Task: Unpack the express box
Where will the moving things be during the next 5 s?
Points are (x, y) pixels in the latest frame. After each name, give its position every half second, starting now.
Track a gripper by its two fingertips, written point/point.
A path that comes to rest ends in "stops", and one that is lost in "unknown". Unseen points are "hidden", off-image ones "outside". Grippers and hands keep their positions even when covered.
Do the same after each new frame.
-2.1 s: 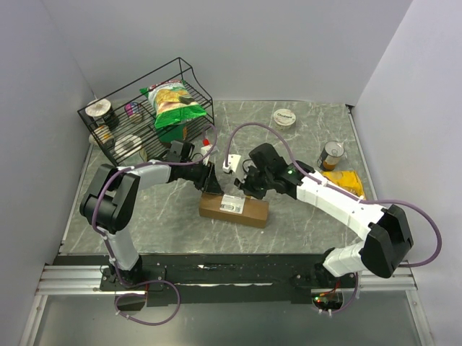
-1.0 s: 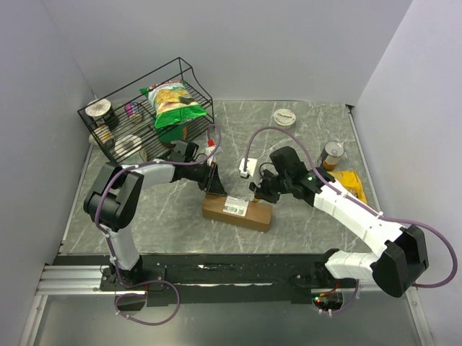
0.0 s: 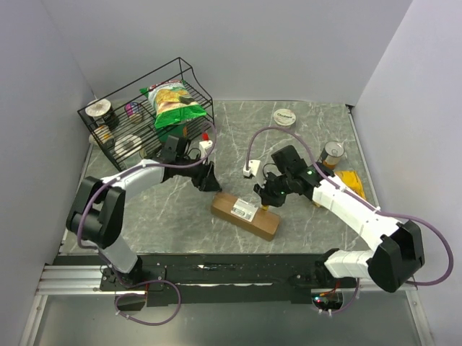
brown cardboard express box: (245, 216) (245, 216) (253, 217) (255, 218) (255, 218) (255, 218) (255, 218) (255, 218) (255, 218) (257, 217) (248, 207)
yellow box cutter: (266, 203) (266, 203) (271, 203) (276, 204) (280, 206) (280, 207) (279, 207) (279, 207) (273, 206) (280, 208) (273, 198)
robot's left gripper: (218, 183)/(222, 190) (233, 193)/(233, 195) (242, 209)/(242, 209) (244, 207)/(244, 207) stops
robot's right gripper: (263, 203)/(263, 200) (262, 201)/(264, 199) (268, 200)/(269, 197) (272, 202)/(274, 200) (278, 202)/(280, 199) (276, 204)/(278, 202) (276, 204)/(277, 202) (274, 204)/(276, 202) (269, 202)/(270, 200) (277, 205)/(279, 203) (277, 205)/(279, 203)

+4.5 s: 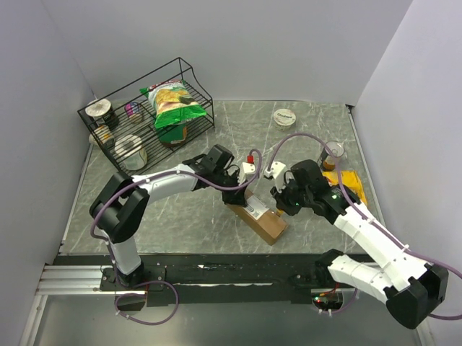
brown cardboard express box: (257, 217) (248, 206) (238, 195) (235, 194) (242, 189) (244, 188) (243, 188) (245, 189) (244, 188) stops
yellow box cutter: (281, 208) (272, 197) (263, 186) (261, 183) (265, 185) (268, 188) (270, 190) (273, 192) (283, 178) (272, 173) (252, 176)
robot's left gripper: (246, 206)/(246, 206) (245, 204)/(245, 204) (224, 185)/(224, 185) (237, 196)/(237, 196) (237, 202)/(237, 202) (241, 176)/(241, 176) (248, 179)/(248, 179) (248, 179)/(248, 179) (245, 167)/(249, 169) (213, 186)/(213, 186) (197, 186)/(197, 186)
robot's right gripper: (277, 205)/(279, 203) (277, 205)/(279, 202) (258, 181)/(259, 178) (257, 179)/(258, 177) (262, 183)/(263, 180) (263, 183)/(264, 180) (265, 185)/(267, 183) (269, 189)/(271, 186) (277, 168)/(280, 166) (268, 169)/(270, 167) (251, 174)/(253, 172)

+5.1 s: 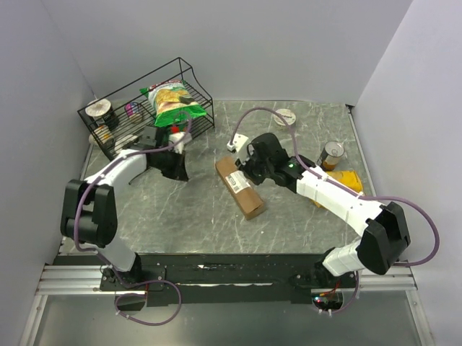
brown cardboard express box: (240, 187) (233, 196) (232, 198) (232, 198) (229, 197) (229, 197) (228, 197) (223, 195) (219, 195) (228, 194) (260, 189)
yellow box cutter: (246, 177) hidden (254, 173) (294, 166) (292, 170) (290, 171) (290, 171) (290, 170) (287, 168) stops
robot's left gripper: (188, 179)/(188, 179) (173, 173)/(174, 173) (211, 180)/(224, 185) (223, 188)/(226, 188) (205, 193)/(207, 193) (215, 188)/(223, 190) (221, 189)/(222, 190) (210, 188)/(211, 188) (184, 200)/(187, 202) (198, 206)/(199, 212) (254, 193)/(252, 203)
robot's right gripper: (245, 175)/(247, 173) (226, 192)/(227, 190) (269, 161)/(272, 158) (292, 160)/(295, 159) (290, 165)/(292, 164) (288, 165)/(290, 164) (290, 165)/(293, 163) (288, 165)/(291, 163) (286, 161)/(288, 160) stops

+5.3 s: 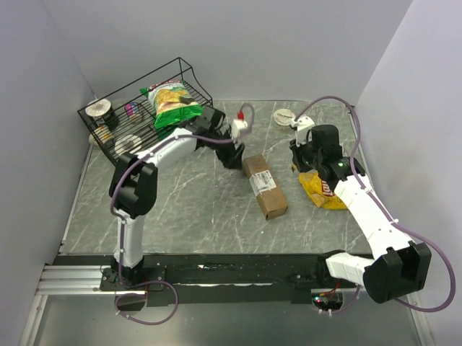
brown cardboard express box: (265, 187) (265, 187) (258, 193) (256, 196) (256, 196) (258, 197) (250, 199) (238, 199) (234, 199) (227, 193) (225, 192)
yellow box cutter: (295, 167) (301, 167) (298, 168) (297, 168) (302, 171) (306, 174) (304, 172) (301, 167) (301, 167) (297, 167) (271, 156)
robot's left gripper: (238, 157)/(244, 169) (252, 152)/(262, 159) (211, 177)/(214, 177) (223, 163)/(229, 184) (253, 170)/(241, 190) (259, 185)/(245, 203) (241, 185)/(240, 206) (235, 173)/(234, 197) (241, 189)/(233, 208) (225, 187)/(231, 205) (217, 189)/(231, 201)
robot's right gripper: (294, 160)/(297, 158) (301, 160)/(304, 159) (298, 161)/(301, 160) (295, 161)/(298, 160) (302, 163)/(305, 162) (306, 167)/(309, 166) (303, 167)/(305, 166) (300, 158)/(303, 158) (302, 161)/(304, 160) (296, 160)/(299, 160) (265, 141)/(267, 140)

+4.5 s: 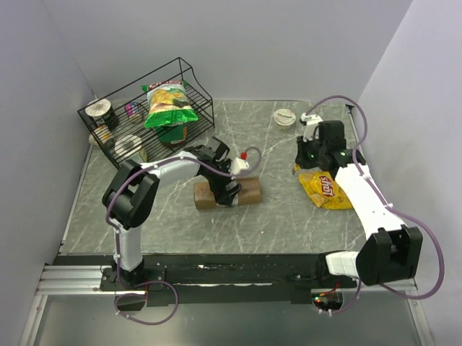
yellow box cutter: (297, 167) (271, 156) (252, 156) (249, 159) stops
robot's right gripper: (296, 160)/(299, 160) (265, 141)/(267, 140) (251, 152)/(253, 151) (247, 154)/(249, 153) (247, 154)/(250, 153) (247, 155)/(249, 154) (247, 154)/(249, 153) stops

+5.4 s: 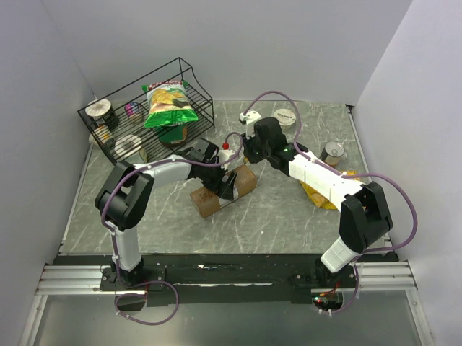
yellow box cutter: (247, 159) (248, 159) (247, 159) (247, 161) (253, 167) (259, 174) (264, 176) (269, 185) (257, 174) (245, 162) hidden
robot's left gripper: (220, 190)/(233, 200) (220, 190)/(233, 199) (220, 190)/(233, 199) (220, 190)/(233, 199) (220, 189)/(233, 198) (220, 189)/(233, 198) (219, 188)/(233, 197) (208, 166)/(220, 180) (179, 179)/(187, 183) (206, 202)/(212, 211) (203, 193)/(205, 207)
robot's right gripper: (245, 153)/(247, 152) (247, 151)/(249, 150) (245, 153)/(247, 151) (245, 155)/(247, 154) (250, 162)/(252, 161) (255, 169)/(257, 167) (262, 165)/(265, 163) (269, 183)/(271, 181) (262, 183)/(264, 181) (228, 151)/(230, 149) (245, 143)/(248, 141)

